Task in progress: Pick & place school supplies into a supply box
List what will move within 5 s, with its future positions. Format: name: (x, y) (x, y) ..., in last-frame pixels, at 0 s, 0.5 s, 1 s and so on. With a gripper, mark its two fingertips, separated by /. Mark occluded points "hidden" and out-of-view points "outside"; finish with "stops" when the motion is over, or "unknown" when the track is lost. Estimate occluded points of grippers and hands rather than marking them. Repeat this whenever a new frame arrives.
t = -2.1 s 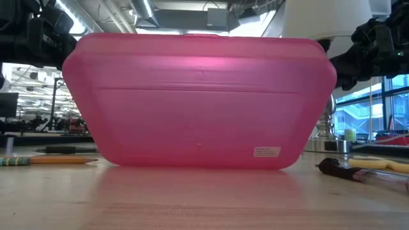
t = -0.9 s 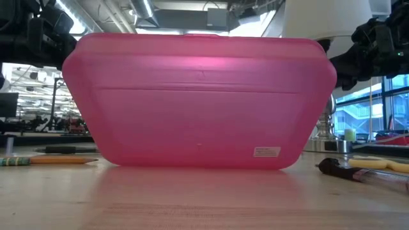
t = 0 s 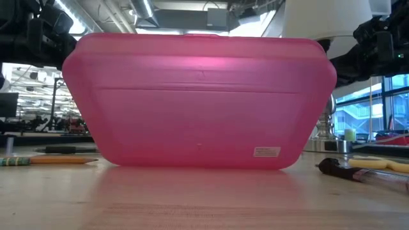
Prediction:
black pen: (66, 150) (66, 150) (66, 150) (66, 150) (66, 150) (66, 150) (74, 116) (84, 74) (111, 55) (149, 52) (186, 49)
robot's left gripper: (111, 58)/(110, 58) (112, 59)/(110, 58) (113, 48)/(110, 43) (120, 69)/(118, 66) (98, 115)/(97, 113) (75, 143)/(75, 142) (60, 159)/(59, 159) (70, 139)/(70, 139) (149, 73)/(149, 72) (186, 46)/(186, 43) (174, 63)/(173, 60)

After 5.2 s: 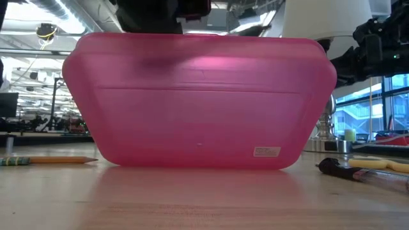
pink plastic supply box: (199, 101) (201, 104) (195, 137) (186, 156) (178, 155) (178, 155) (186, 155) (189, 155) (193, 154) (197, 154) (201, 147)
black pen: (201, 47) (191, 118) hidden hidden hidden hidden hidden hidden hidden hidden hidden
robot's left gripper: (175, 61)/(174, 57) (167, 123)/(166, 120) (165, 168)/(164, 166) (150, 173)/(149, 172) (148, 174)/(146, 172) (148, 174)/(146, 172) (159, 172)/(157, 169) (160, 172)/(158, 169) (166, 170)/(165, 167) (166, 170)/(165, 166) (177, 166)/(176, 162)
robot's right gripper: (313, 69)/(313, 71) (313, 69)/(313, 71) (313, 69)/(313, 71) (313, 68)/(313, 71) (313, 66)/(313, 69) (323, 36)/(320, 40) (316, 22)/(313, 25) (305, 49)/(303, 52) (333, 86)/(334, 89) (376, 123)/(382, 124) (382, 135)/(389, 135)

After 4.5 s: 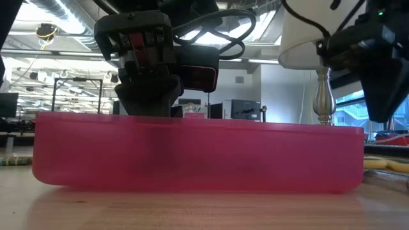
pink plastic supply box: (197, 154) (201, 147) (206, 142) (207, 147) (198, 147) (194, 135) (191, 126) stops
robot's left gripper: (166, 170)/(165, 166) (177, 166)/(176, 162) (170, 166)/(168, 158) (175, 167)/(172, 157) (170, 163)/(166, 157) (170, 148)/(165, 148) (170, 147)/(165, 148) (171, 147)/(167, 147) stops
robot's right gripper: (376, 123)/(382, 124) (382, 135)/(389, 135) (385, 149)/(392, 149) (380, 149)/(386, 149) (378, 149)/(385, 150) (378, 149)/(385, 150) (395, 154)/(405, 154) (390, 163)/(399, 164) (392, 163)/(402, 164) (381, 158)/(408, 160) (367, 158)/(399, 160)

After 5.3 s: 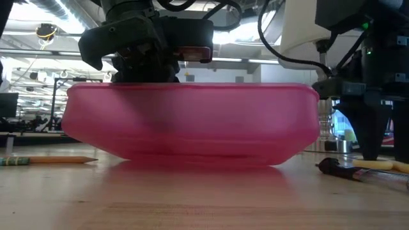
pink plastic supply box: (191, 123) (191, 123) (191, 123) (191, 123) (191, 122) (192, 120) (193, 118) (194, 113) (194, 114) (196, 111) (198, 118)
yellow-handled scissors: (387, 165) (388, 165) (379, 164) (378, 149) (361, 128) (340, 107) (319, 89) (291, 78) (227, 57) (224, 86) (241, 104)
robot's left gripper: (174, 146)/(169, 147) (174, 146)/(169, 147) (174, 145)/(170, 147) (175, 145)/(170, 147) (171, 145)/(166, 146) (164, 123)/(157, 121) (147, 123)/(140, 122) (157, 80)/(150, 75) (145, 76)/(137, 69) (138, 69)/(130, 61) (134, 88)/(125, 84)
robot's right gripper: (370, 164)/(403, 166) (381, 180)/outside (384, 177)/(395, 176) (389, 157)/(398, 155) (353, 104)/(361, 104) (333, 97)/(340, 98) (312, 91)/(319, 93) (291, 83)/(298, 85) (224, 48)/(229, 55) (218, 90)/(223, 96) (230, 119)/(233, 124)

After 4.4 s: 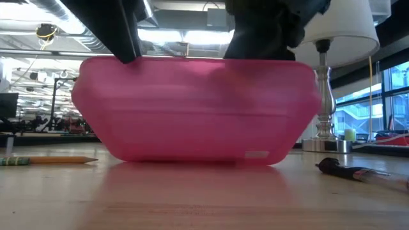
pink plastic supply box: (196, 110) (198, 117) (199, 124) (201, 131) (209, 149) (210, 148) (212, 148) (213, 148) (208, 146) stops
yellow-handled scissors: (220, 83) (238, 100) (255, 117) (271, 134) (284, 161) (279, 165) (275, 170) (271, 174) (264, 173) stops
robot's left gripper: (139, 70)/(130, 62) (136, 80)/(127, 75) (131, 92)/(122, 90) (133, 92)/(123, 89) (126, 105)/(117, 105) (123, 106)/(112, 108) (124, 106)/(113, 107) (123, 106)/(113, 108) (122, 106)/(111, 108) (122, 106)/(111, 108) (116, 108)/(104, 110)
robot's right gripper: (218, 81)/(223, 87) (227, 117)/(231, 122) (241, 124)/(243, 130) (265, 136)/(267, 141) (275, 171)/(276, 173) (261, 168)/(267, 172) (259, 169)/(267, 173) (254, 166)/(266, 172) (249, 163)/(259, 169) (241, 132)/(251, 137) (319, 86)/(312, 88)

